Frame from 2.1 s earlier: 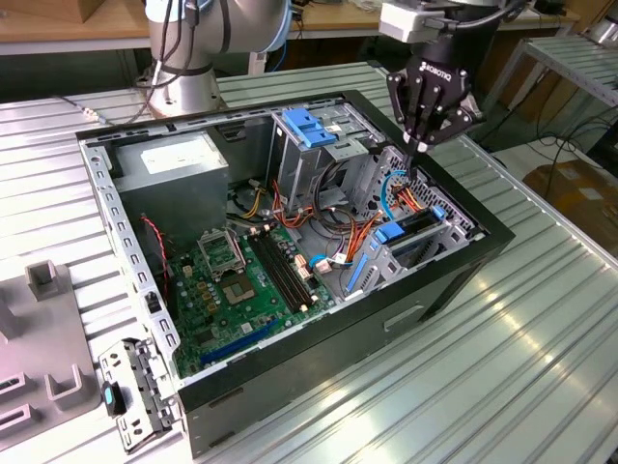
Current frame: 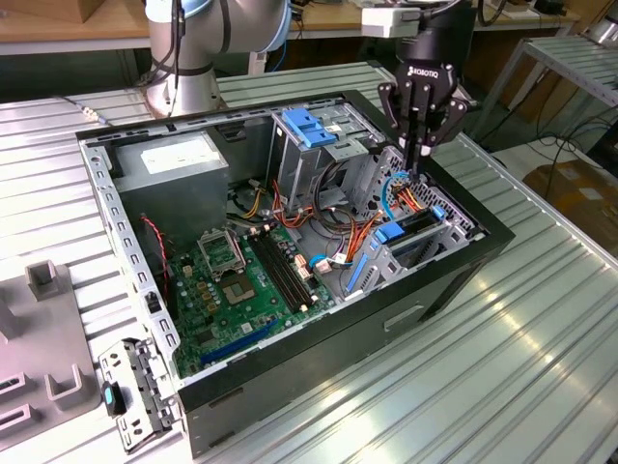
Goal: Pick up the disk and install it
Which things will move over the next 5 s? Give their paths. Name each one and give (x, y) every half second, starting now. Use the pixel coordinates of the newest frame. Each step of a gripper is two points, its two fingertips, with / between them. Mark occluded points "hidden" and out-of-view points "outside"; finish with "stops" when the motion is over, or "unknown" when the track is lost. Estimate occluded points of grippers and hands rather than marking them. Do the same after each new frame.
gripper: (413, 167)/(422, 170) (410, 169)/(418, 172) (409, 169)/(417, 173) (411, 170)/(415, 172) (414, 173)/(418, 175) (417, 180)/(421, 182) (415, 184)/(419, 186) (420, 196)/(424, 198) (419, 203)/(423, 205) (415, 203)/(418, 206) (411, 202)/(414, 205)

